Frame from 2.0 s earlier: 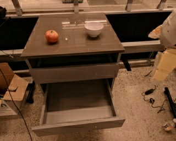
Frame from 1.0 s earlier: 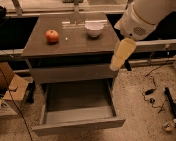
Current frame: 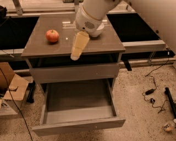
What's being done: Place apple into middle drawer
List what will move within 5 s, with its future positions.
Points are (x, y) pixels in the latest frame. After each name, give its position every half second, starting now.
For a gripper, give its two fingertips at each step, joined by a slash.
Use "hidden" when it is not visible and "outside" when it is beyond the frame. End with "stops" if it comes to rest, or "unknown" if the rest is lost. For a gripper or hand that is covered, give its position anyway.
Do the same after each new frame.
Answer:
robot gripper with yellow fingers: (74, 59)/(75, 23) (73, 60)/(74, 26) (69, 63)/(72, 35) (64, 59)/(69, 33) (59, 55)/(65, 32) (55, 51)/(61, 30) (51, 49)/(59, 29) (49, 48)/(57, 29) (48, 46)/(54, 31) (46, 44)/(51, 32) (46, 43)/(50, 33)

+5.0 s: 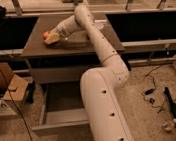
red apple: (49, 37) (53, 35) (61, 33) (72, 44) (81, 65) (81, 84) (80, 93) (79, 97) (78, 103) (78, 105) (79, 108)
robot gripper with yellow fingers: (46, 43)/(50, 33) (50, 41)/(54, 30) (58, 40)/(62, 27) (69, 53)/(72, 36) (78, 75)/(82, 57) (78, 93)/(81, 77) (76, 101)/(80, 86) (75, 105)/(79, 91) (74, 109)/(78, 97) (75, 111)/(79, 100) (76, 113)/(80, 103)

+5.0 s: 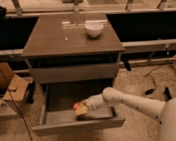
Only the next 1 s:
red apple: (79, 108) (82, 108) (83, 108)
robot gripper with yellow fingers: (76, 113)/(80, 103) (79, 114)/(83, 104) (80, 113)/(84, 104)

